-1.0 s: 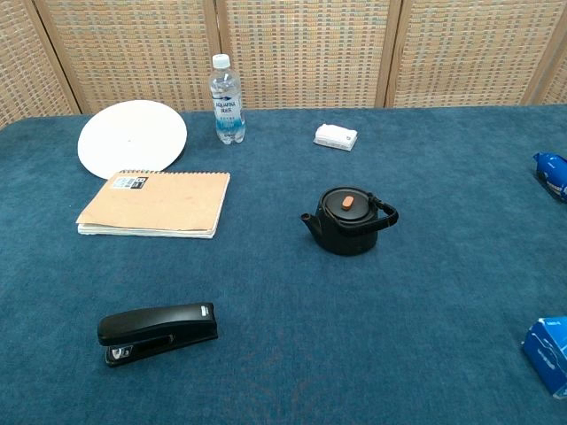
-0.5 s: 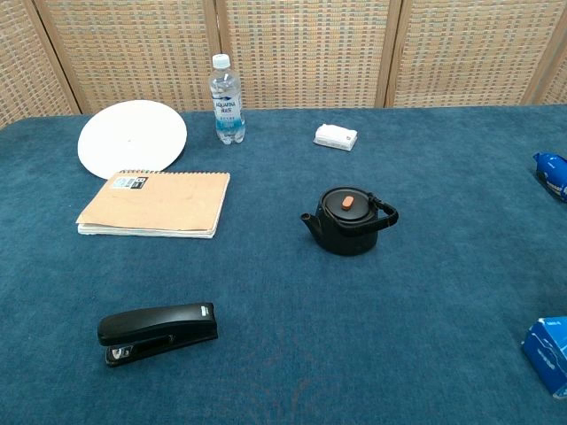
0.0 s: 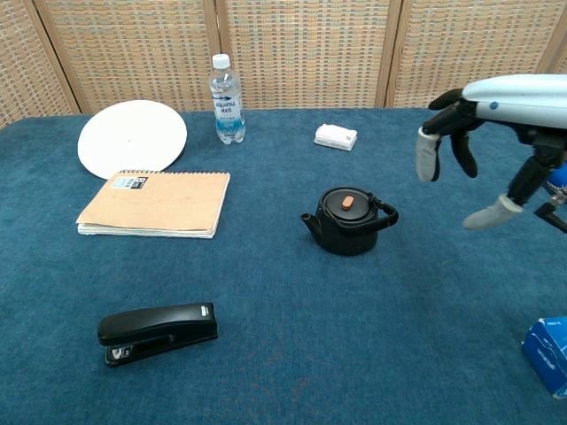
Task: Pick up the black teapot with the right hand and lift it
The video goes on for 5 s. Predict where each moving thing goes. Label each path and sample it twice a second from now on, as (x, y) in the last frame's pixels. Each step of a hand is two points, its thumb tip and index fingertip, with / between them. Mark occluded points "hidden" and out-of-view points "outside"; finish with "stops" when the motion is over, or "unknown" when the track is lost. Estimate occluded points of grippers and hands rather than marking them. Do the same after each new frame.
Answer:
black teapot: (347, 221) (347, 221) (347, 221) (347, 221) (346, 222) (346, 223) (343, 227) (344, 227) (346, 218) (350, 198) (351, 191)
right robot hand: (465, 224)/(426, 179) (387, 222)/(356, 181) (362, 244)/(337, 209) (373, 260)/(347, 226) (377, 277)/(353, 245) (374, 280)/(370, 250) (361, 271)/(377, 221) (346, 246)/(374, 195) (329, 207)/(372, 161) (307, 173)/(363, 133) (313, 136)/(360, 122)

